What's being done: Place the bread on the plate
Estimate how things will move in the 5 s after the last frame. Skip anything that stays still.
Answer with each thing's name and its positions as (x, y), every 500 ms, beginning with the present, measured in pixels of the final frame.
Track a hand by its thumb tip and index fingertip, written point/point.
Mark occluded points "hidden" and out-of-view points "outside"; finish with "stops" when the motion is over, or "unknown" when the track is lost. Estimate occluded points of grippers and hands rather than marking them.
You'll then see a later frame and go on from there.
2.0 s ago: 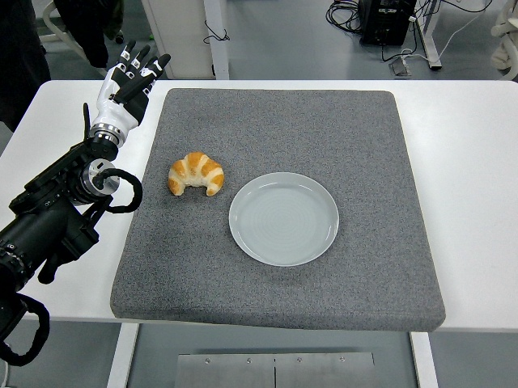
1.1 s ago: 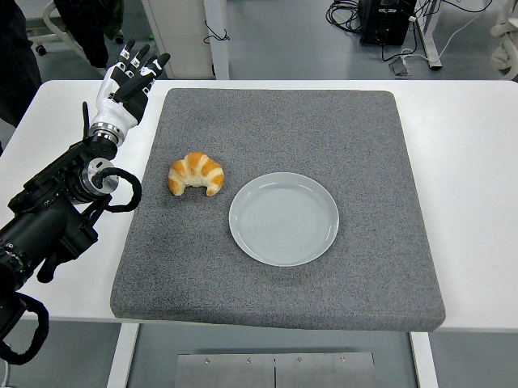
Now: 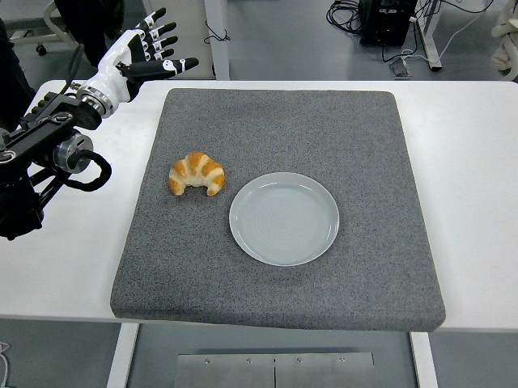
croissant: (196, 173) (196, 173) (196, 173) (196, 173) (196, 173) (196, 173) (196, 173) (196, 173) (200, 163) (202, 115) (195, 72)
black and white robot hand: (197, 61)/(165, 10) (218, 108)/(200, 43) (212, 158)/(214, 85) (205, 184)/(219, 113) (194, 187)/(208, 118) (199, 186)/(212, 117) (201, 192)/(216, 127) (206, 188)/(219, 147) (207, 176)/(220, 150) (208, 129)/(223, 102) (203, 89)/(218, 58)

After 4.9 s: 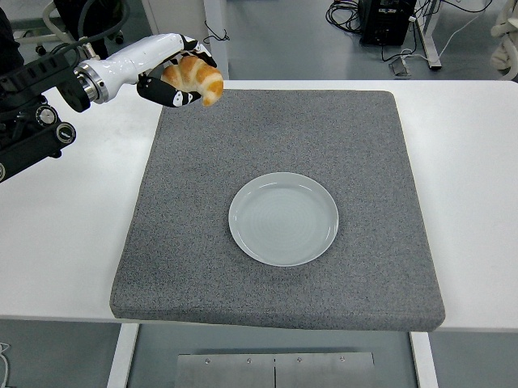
croissant: (193, 79) (210, 45) (252, 51) (282, 100) (290, 142) (286, 171) (288, 188) (289, 203) (278, 208) (274, 210) (277, 223)
black and white robot hand: (201, 95)/(216, 65) (218, 63)/(236, 30) (258, 70)/(281, 36) (285, 118)/(312, 88) (292, 158)/(320, 133) (287, 187)/(316, 164) (290, 202)/(320, 176) (291, 217)/(321, 191) (280, 220)/(310, 195) (277, 223)/(305, 198) (280, 236)/(308, 210)

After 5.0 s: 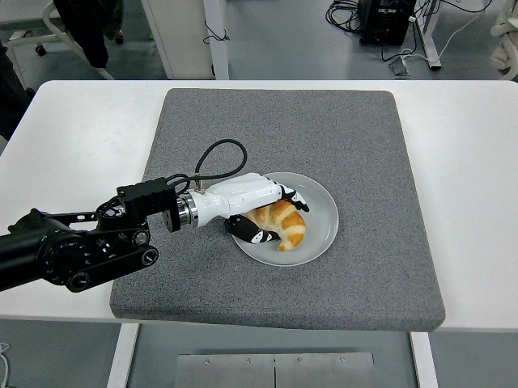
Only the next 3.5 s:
black and white robot hand: (280, 237)/(308, 210) (281, 234)/(316, 190) (283, 226)/(318, 159) (284, 185)/(303, 103) (266, 125)/(257, 46) (233, 89)/(204, 32) (197, 82)/(164, 47) (176, 78)/(140, 56)

